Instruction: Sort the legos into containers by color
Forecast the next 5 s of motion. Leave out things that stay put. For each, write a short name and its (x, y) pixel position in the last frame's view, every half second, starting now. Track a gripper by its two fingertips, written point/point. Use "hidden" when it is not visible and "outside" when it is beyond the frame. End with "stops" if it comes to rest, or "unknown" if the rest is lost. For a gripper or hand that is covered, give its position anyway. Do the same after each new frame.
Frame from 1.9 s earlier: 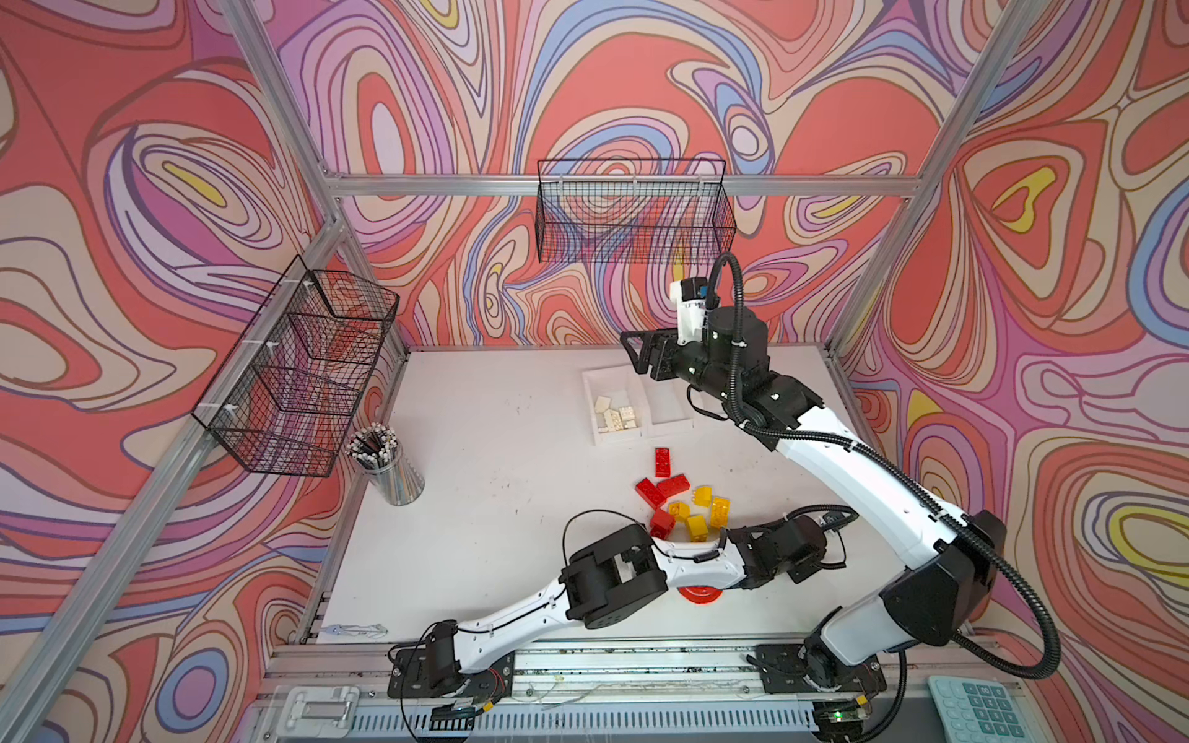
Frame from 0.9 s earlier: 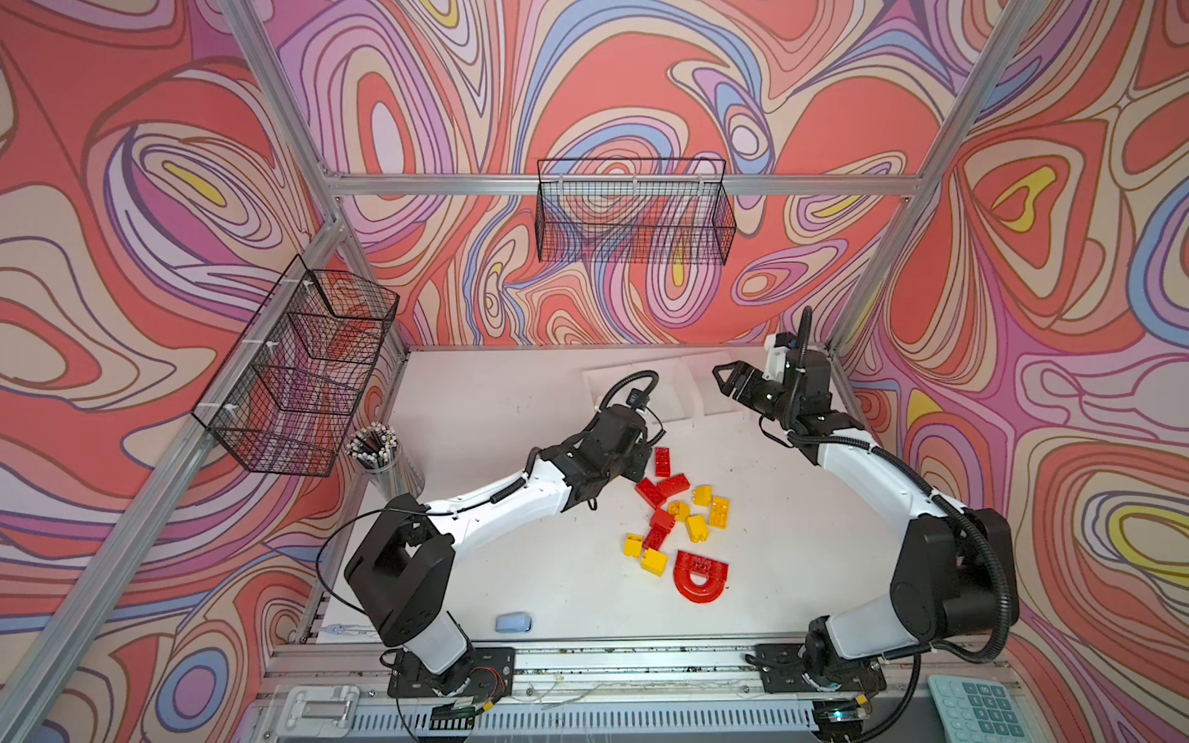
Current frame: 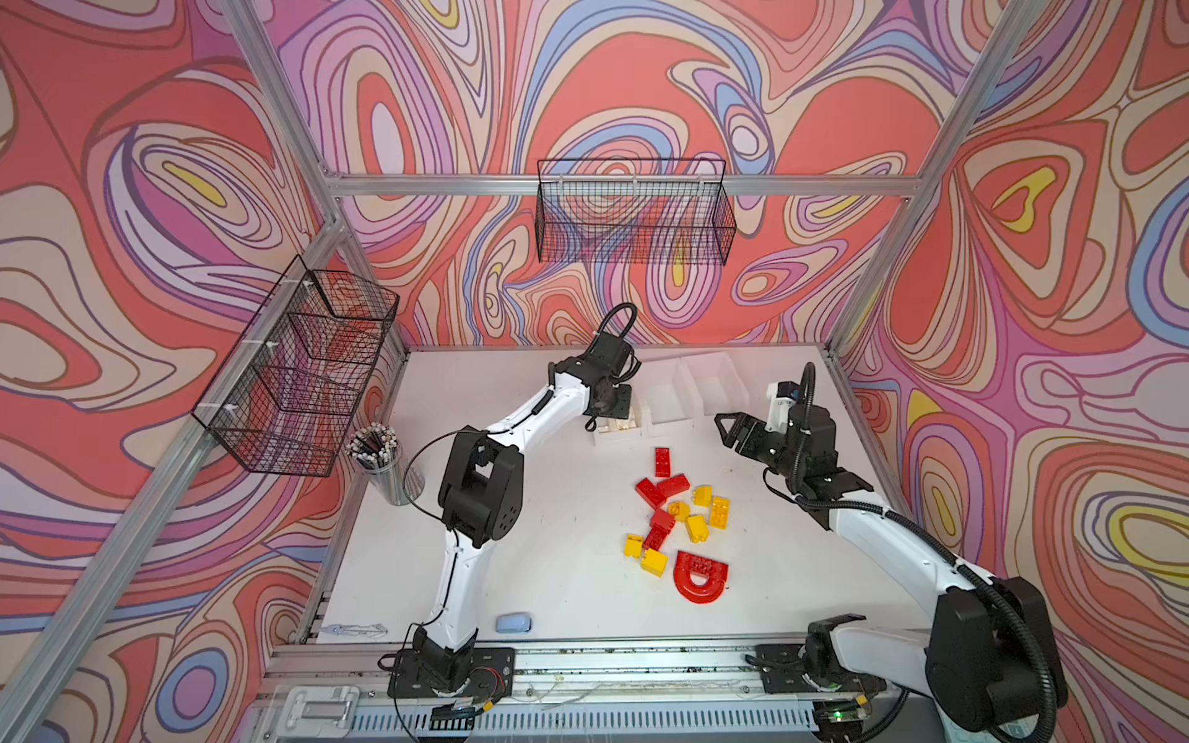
red lego brick: (661, 461) (661, 461) hidden hidden hidden (645, 407) hidden (656, 405) stops
robot's left gripper: (603, 406)/(625, 408) (573, 399)/(606, 402) (516, 450)/(556, 455) (511, 462)/(551, 468) (511, 462)/(551, 468) (512, 462)/(551, 468) (515, 463)/(554, 470) (518, 465)/(557, 471) (525, 469)/(563, 475) (598, 498)/(632, 505) (637, 490)/(667, 493)
robot's right gripper: (716, 417)/(742, 428) (684, 445)/(712, 448) (657, 461)/(688, 459) (650, 469)/(675, 467) (653, 468)/(665, 467) (644, 429)/(655, 428) (658, 381)/(669, 382) (652, 390)/(667, 390) (663, 384)/(686, 385) (695, 457)/(718, 462) (722, 466)/(748, 475)

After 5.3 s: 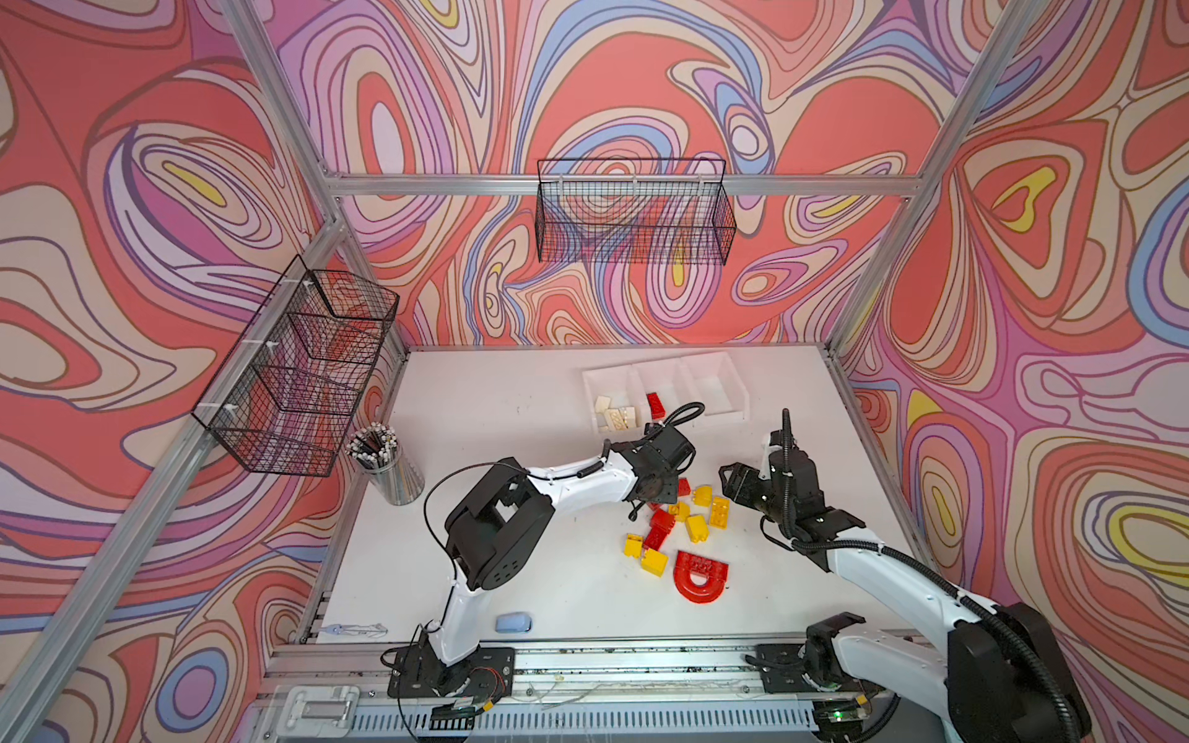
robot's left gripper: (642, 487)/(670, 489) (633, 488)/(660, 491) (625, 477)/(657, 478) (626, 509)/(659, 504) (631, 491)/(660, 486) (629, 486)/(655, 484) (619, 485)/(648, 483) (610, 483)/(640, 478) (636, 469)/(666, 475) (640, 473)/(659, 493) (647, 475)/(657, 497)

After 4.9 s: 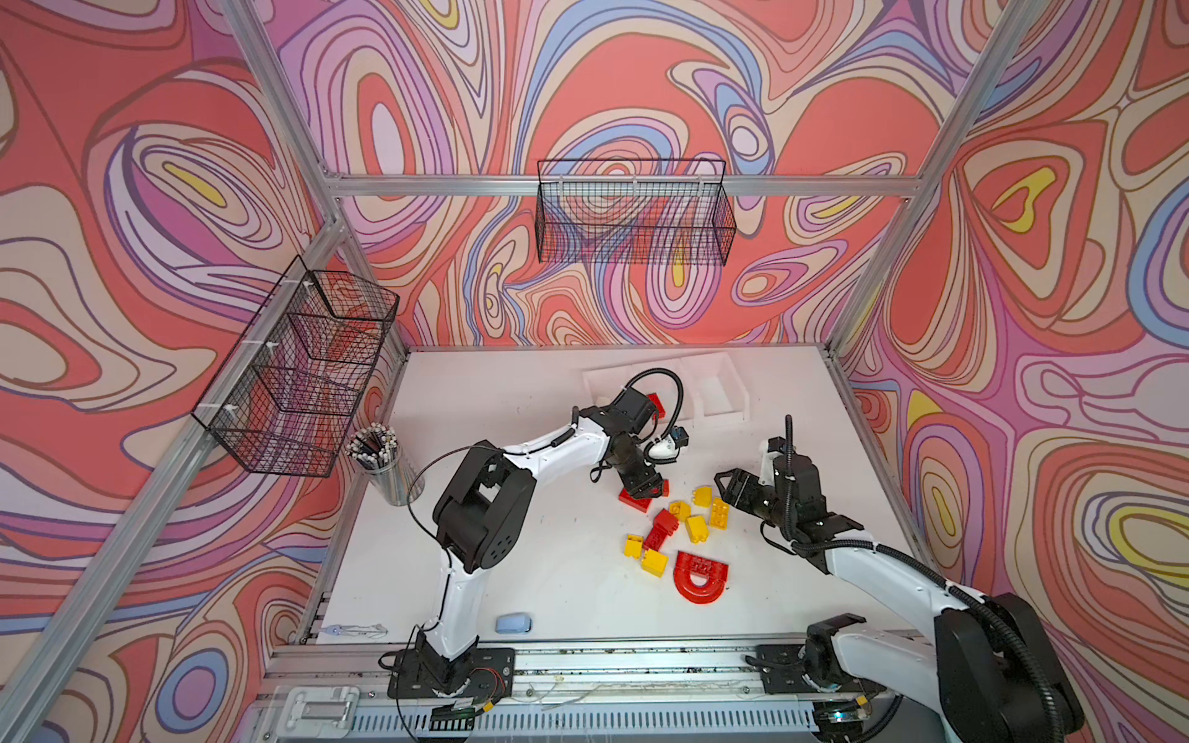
red lego brick: (656, 487) (656, 486) (656, 485) (659, 471) (675, 428) hidden (672, 407) stops
robot's left gripper: (648, 472)/(659, 494) (649, 476)/(657, 498) (655, 476)/(661, 492) (654, 474)/(659, 485) (671, 434)/(678, 445) (672, 391)/(681, 398) (655, 370)/(679, 384) (626, 358)/(655, 373) (573, 435)/(604, 447) (562, 466)/(592, 478) (566, 466)/(596, 477)
robot's right gripper: (717, 477)/(740, 487) (715, 481)/(738, 491) (715, 482)/(737, 492) (715, 482)/(738, 492) (715, 480)/(737, 490) (711, 478)/(732, 485) (705, 480)/(725, 486) (672, 478)/(685, 477) (660, 508)/(675, 503) (655, 520)/(673, 512) (657, 522)/(670, 516)

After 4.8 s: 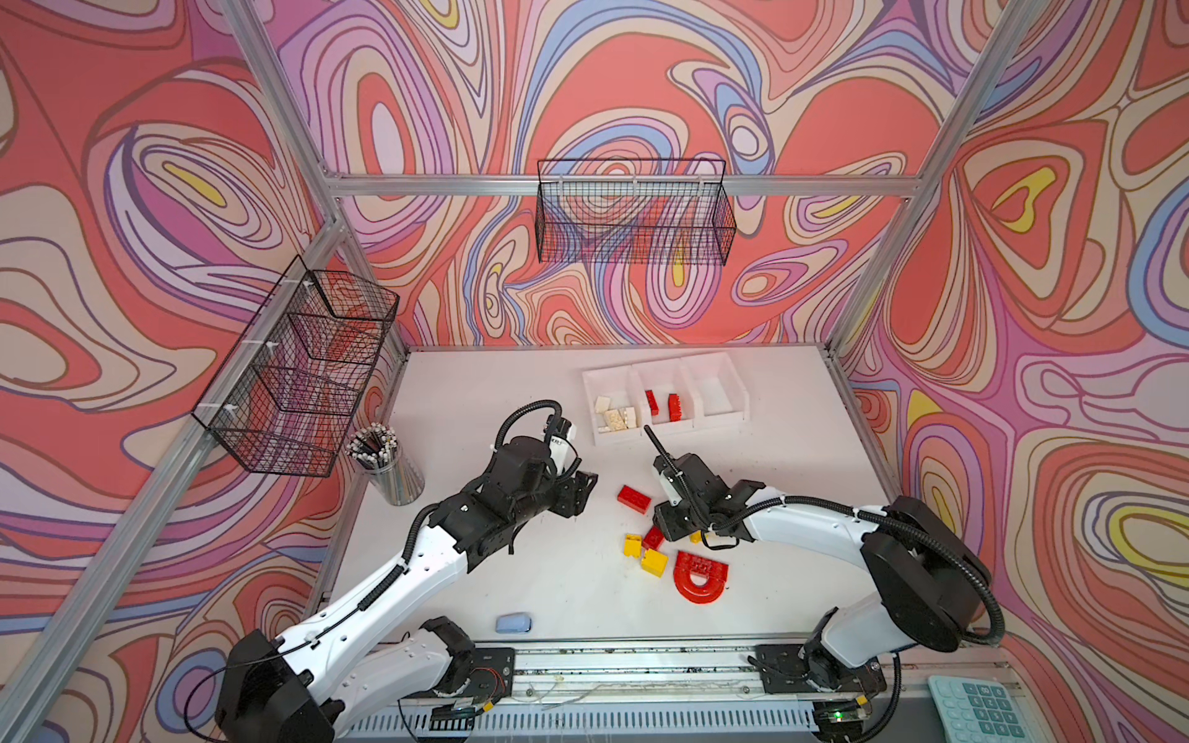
red lego brick: (633, 500) (633, 500) (633, 500) (633, 500) (633, 500) (633, 500) (633, 500) hidden hidden hidden (665, 396)
small red lego brick: (665, 522) hidden hidden hidden (659, 409) (658, 416) (658, 416) (658, 416) (658, 416) hidden hidden
robot's left gripper: (564, 466)/(594, 478) (566, 469)/(596, 479) (567, 480)/(595, 489) (570, 507)/(599, 515) (576, 519)/(604, 526) (598, 523)/(627, 526) (615, 508)/(644, 506) (635, 493)/(662, 490) (630, 500)/(652, 505) (633, 498)/(644, 503) (648, 410)/(660, 413)
robot's right gripper: (655, 522)/(671, 515) (657, 515)/(669, 510) (645, 452)/(657, 449) (653, 395)/(664, 395) (655, 374)/(678, 375) (670, 383)/(695, 386) (708, 404)/(733, 409) (724, 419)/(751, 425) (725, 426)/(752, 431) (727, 425)/(754, 430) (717, 465)/(742, 471)

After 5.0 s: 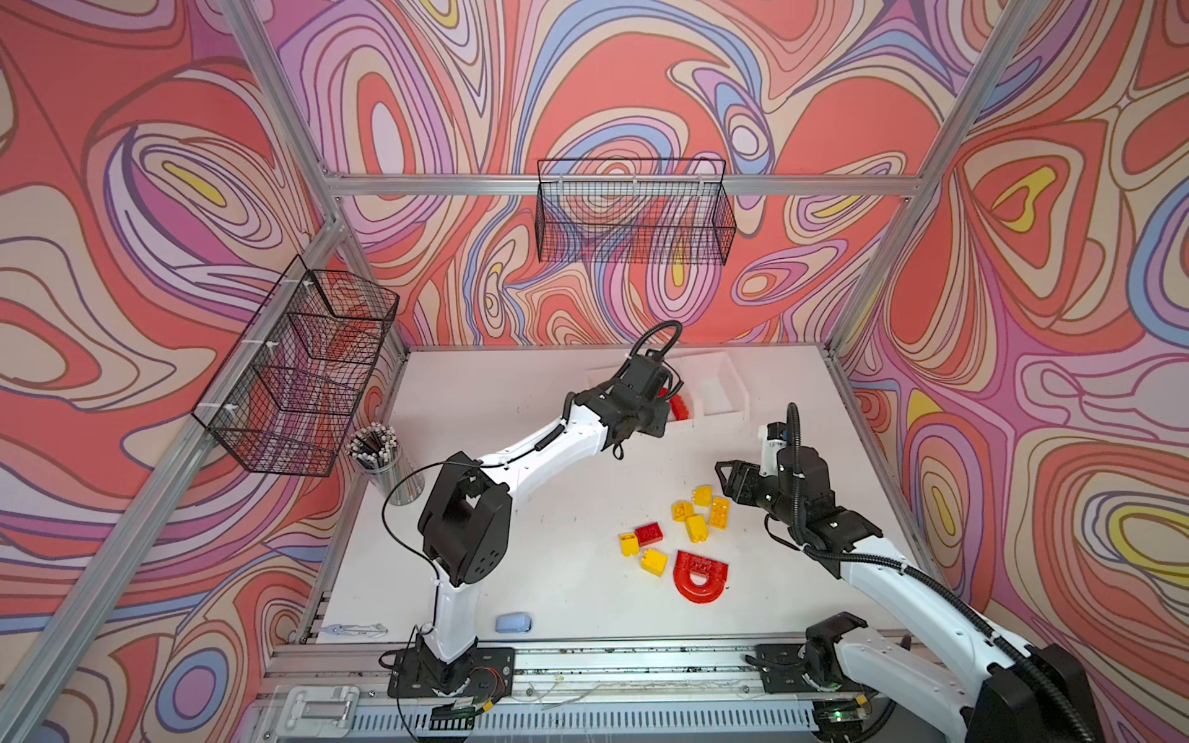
robot's left gripper: (648, 410)/(660, 413) (665, 392)/(676, 394) (657, 383)/(682, 388) (603, 380)/(632, 385) (557, 460)/(584, 465) (549, 472)/(577, 476) (548, 474)/(577, 478) (548, 474)/(576, 478) (548, 477)/(576, 481) (544, 490)/(574, 495) (552, 522)/(581, 530)
robot's right gripper: (717, 465)/(742, 471) (710, 475)/(734, 480) (698, 486)/(724, 488) (650, 513)/(677, 503) (643, 538)/(670, 524) (634, 538)/(663, 523) (630, 528)/(660, 513) (628, 535)/(657, 520) (634, 535)/(651, 526) (635, 496)/(653, 489) (648, 387)/(665, 387)

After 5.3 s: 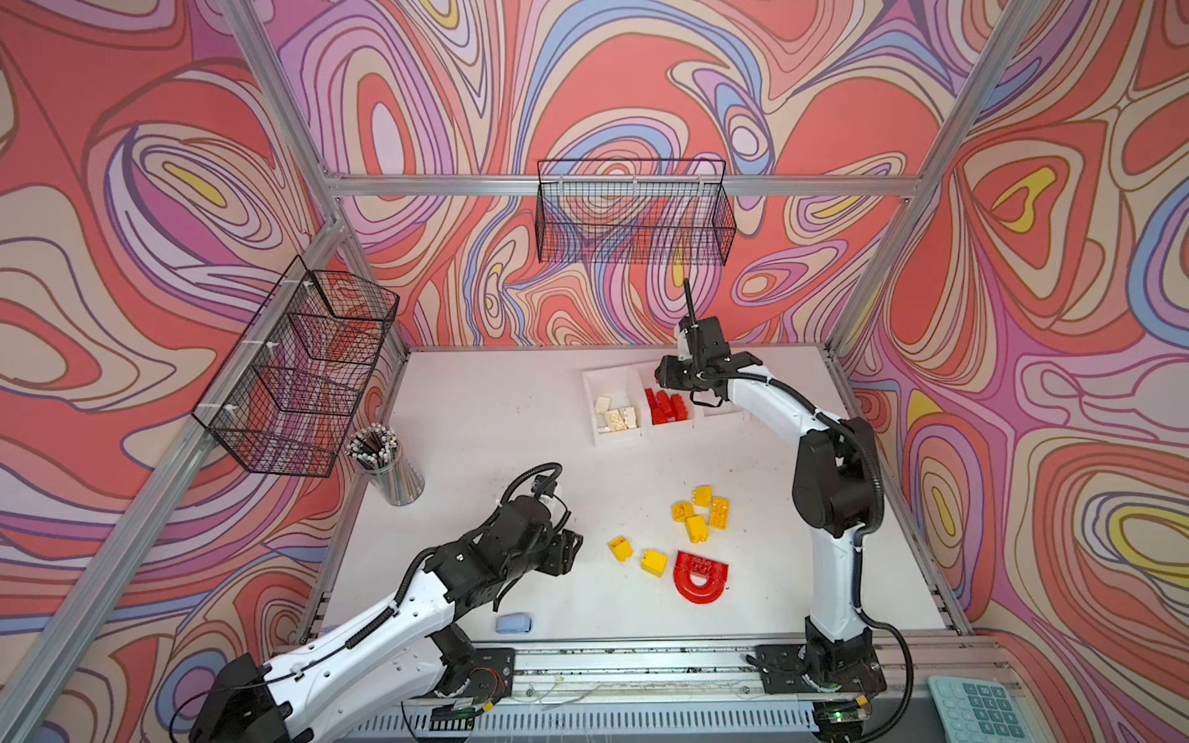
red arch lego piece: (700, 578) (700, 578) (700, 578) (700, 577) (700, 577) (700, 576) (693, 569) (674, 492) (674, 411) (672, 390) (666, 389)
robot's left gripper: (550, 532)/(579, 540) (566, 516)/(595, 527) (635, 505)/(655, 530) (701, 532)/(709, 562) (704, 552)/(708, 584) (702, 559)/(703, 577) (693, 558)/(694, 572) (665, 476)/(671, 488) (666, 404)/(676, 410) (658, 374)/(669, 376) (655, 372)/(676, 375)
robot's right gripper: (657, 373)/(673, 375) (651, 366)/(676, 370) (706, 364)/(724, 375) (751, 397)/(763, 413) (751, 402)/(762, 418) (751, 403)/(762, 419) (751, 405)/(762, 420) (743, 427)/(755, 441) (722, 451)/(737, 462) (711, 462)/(730, 471) (711, 469)/(731, 476)

